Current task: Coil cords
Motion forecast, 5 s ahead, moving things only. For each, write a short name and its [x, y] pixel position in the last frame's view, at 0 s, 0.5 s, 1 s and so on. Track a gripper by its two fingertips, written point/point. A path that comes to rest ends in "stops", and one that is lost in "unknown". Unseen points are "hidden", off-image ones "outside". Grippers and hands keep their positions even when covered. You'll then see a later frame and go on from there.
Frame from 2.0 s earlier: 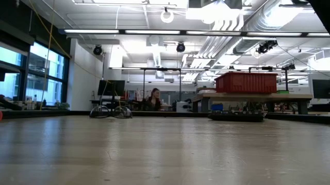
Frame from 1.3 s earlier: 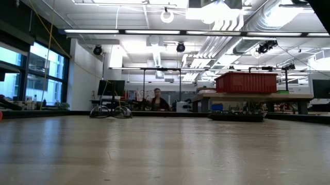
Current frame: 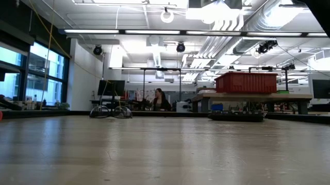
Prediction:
spool of black cord: hidden hidden hidden hidden hidden hidden [110, 0] hidden hidden [136, 1] [112, 9]

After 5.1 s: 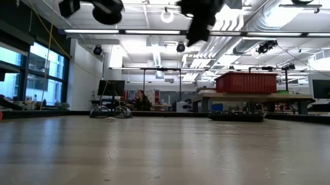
spool of black cord: [108, 10] [113, 78] [131, 94] [158, 102] [149, 111] [142, 117] stops
left gripper: [112, 9]/[110, 12] [117, 65]/[115, 68] [130, 82]/[129, 85] [155, 89]/[154, 93] [144, 88]/[139, 101] [134, 87]/[127, 104] [120, 66]/[117, 76] [109, 49]/[108, 53] [103, 59]/[102, 62] [98, 69]/[97, 72] [98, 71]/[97, 74]
right gripper: [176, 4]/[181, 12] [204, 39]/[208, 50] [204, 40]/[208, 52] [204, 40]/[208, 52] [204, 40]/[208, 52] [204, 40]/[208, 51] [209, 31]/[211, 38] [216, 30]/[217, 32] [224, 50]/[225, 52] [231, 70]/[232, 72] [235, 78]/[236, 80]

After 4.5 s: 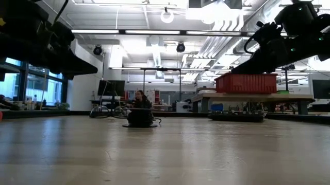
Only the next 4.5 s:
left gripper: [98, 69]/[97, 72] [98, 71]/[97, 74] [97, 73]/[96, 77] [89, 44]/[88, 47] stops
right gripper: [231, 70]/[232, 72] [235, 78]/[236, 80] [239, 85]/[240, 88] [251, 55]/[252, 58] [256, 44]/[257, 47] [260, 42]/[261, 45] stops

